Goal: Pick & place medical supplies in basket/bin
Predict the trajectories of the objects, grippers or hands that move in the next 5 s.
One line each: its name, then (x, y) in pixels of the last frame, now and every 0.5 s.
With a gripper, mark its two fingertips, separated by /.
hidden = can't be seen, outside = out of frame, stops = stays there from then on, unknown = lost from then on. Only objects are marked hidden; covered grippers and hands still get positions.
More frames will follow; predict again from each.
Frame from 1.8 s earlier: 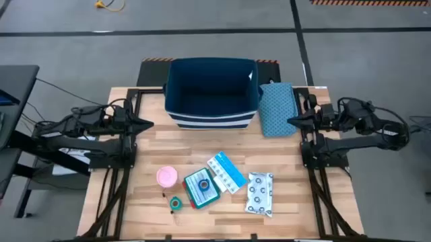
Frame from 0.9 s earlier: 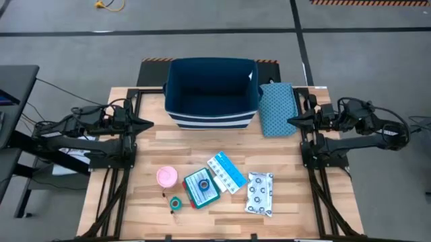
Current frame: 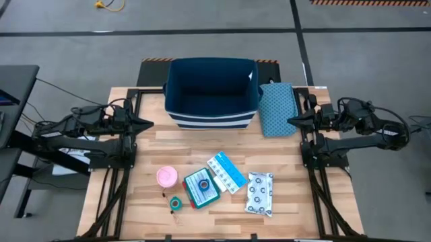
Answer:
robot's left gripper: (155, 124)/(155, 124) (155, 122)/(155, 122) (155, 122)/(155, 122) (156, 119)/(156, 120) (156, 127)/(156, 128) (156, 128)/(156, 129) (157, 128)/(156, 129) (157, 129)/(156, 129) (157, 129)/(156, 129) (157, 129)/(157, 129) (163, 128)/(163, 129)
robot's right gripper: (286, 121)/(286, 121) (286, 112)/(286, 112) (290, 107)/(290, 107) (279, 111)/(279, 111) (247, 144)/(247, 143) (235, 171)/(236, 168) (231, 175)/(235, 170) (232, 177)/(236, 171) (230, 178)/(235, 171) (237, 191)/(240, 182) (242, 200)/(245, 190)

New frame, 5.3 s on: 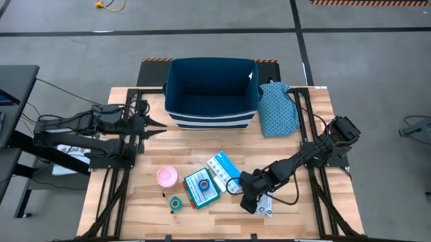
blue bandage roll: (204, 185) (204, 185) (204, 185) (204, 185) (203, 184) (203, 184) (202, 182) (199, 173) (205, 106) (203, 65) (202, 78)
robot's left gripper: (168, 126)/(168, 130) (172, 136)/(171, 139) (161, 143)/(160, 146) (158, 149)/(156, 152) (158, 149)/(157, 152) (158, 149)/(157, 152) (158, 149)/(157, 152) (158, 149)/(157, 152) (159, 147)/(157, 150) (159, 146)/(158, 149) (162, 131)/(162, 134)
robot's right gripper: (243, 202)/(247, 193) (241, 202)/(244, 192) (220, 188)/(221, 177) (208, 189)/(208, 178) (205, 189)/(204, 178) (204, 189)/(204, 179) (204, 187)/(204, 181) (201, 174)/(201, 168) (207, 107)/(209, 101) (205, 68)/(208, 62) (204, 81)/(205, 76)

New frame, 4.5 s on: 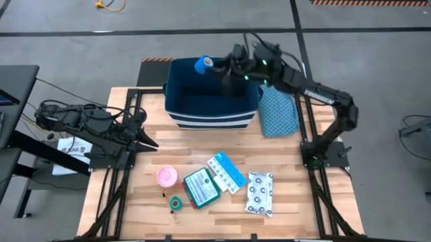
blue bandage roll: (203, 65) (202, 78) (201, 91) (203, 103) (207, 105) (208, 106) (209, 107) (218, 110) stops
robot's left gripper: (159, 146)/(158, 149) (162, 131)/(162, 134) (162, 125)/(162, 128) stops
robot's right gripper: (205, 68)/(208, 62) (204, 81)/(205, 76) (202, 97)/(204, 92) (206, 106)/(207, 101) (211, 110)/(212, 105) (211, 110)/(212, 105) (211, 110)/(212, 103) (210, 111)/(212, 102) (210, 111)/(212, 102) (211, 111)/(213, 103) (209, 108)/(211, 99)

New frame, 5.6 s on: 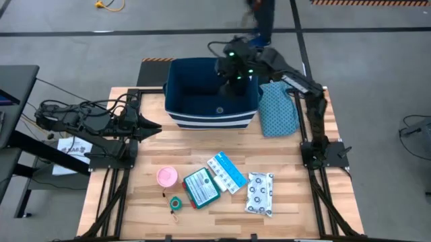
robot's left gripper: (162, 127)/(162, 130) (162, 127)/(162, 130) (161, 136)/(160, 139) (155, 153)/(153, 155) (163, 177)/(161, 180) (165, 193)/(162, 199) (169, 191)/(165, 197) (174, 205)/(169, 210) stops
robot's right gripper: (214, 89)/(217, 78) (228, 100)/(227, 86) (210, 144)/(206, 130) (203, 166)/(199, 152) (227, 161)/(226, 148) (228, 162)/(225, 149) (230, 154)/(228, 141) (238, 139)/(236, 126) stops

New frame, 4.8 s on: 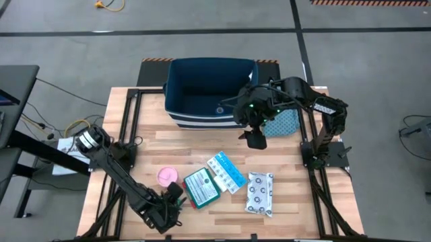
green bandage roll: (176, 203) (179, 203) (181, 199) (175, 178) (170, 102) (178, 69) (191, 70) (196, 83) (195, 85) (195, 86) (200, 97)
robot's left gripper: (174, 204)/(170, 209) (177, 206)/(173, 210) (178, 208)/(178, 208) (175, 183)/(175, 183) (165, 93)/(165, 93) (183, 71)/(183, 71) (192, 75)/(192, 75) (197, 85)/(197, 86) (195, 87)/(196, 87) stops
robot's right gripper: (239, 139)/(237, 125) (239, 140)/(237, 126) (239, 139)/(238, 125) (239, 138)/(238, 124) (239, 128)/(237, 114) (227, 104)/(229, 91) (224, 89)/(228, 77) stops

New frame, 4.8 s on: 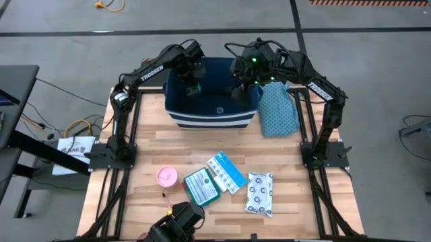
green bandage roll: (195, 87) (207, 108) (209, 112) stops
robot's left gripper: (196, 87)/(196, 89) (195, 85)/(197, 91) (194, 86)/(196, 92) (193, 79)/(196, 86) (182, 73)/(184, 83) (176, 98)/(176, 108) (177, 121)/(178, 134) (173, 151)/(175, 166) (173, 177)/(165, 192) (168, 157)/(161, 169) (168, 153)/(163, 164)
robot's right gripper: (225, 90)/(229, 78) (225, 90)/(229, 78) (225, 90)/(229, 78) (225, 90)/(229, 78) (240, 103)/(243, 92) (241, 129)/(244, 116) (259, 157)/(265, 144) (258, 177)/(268, 169) (245, 181)/(256, 176) (245, 179)/(257, 175) (262, 185)/(274, 180)

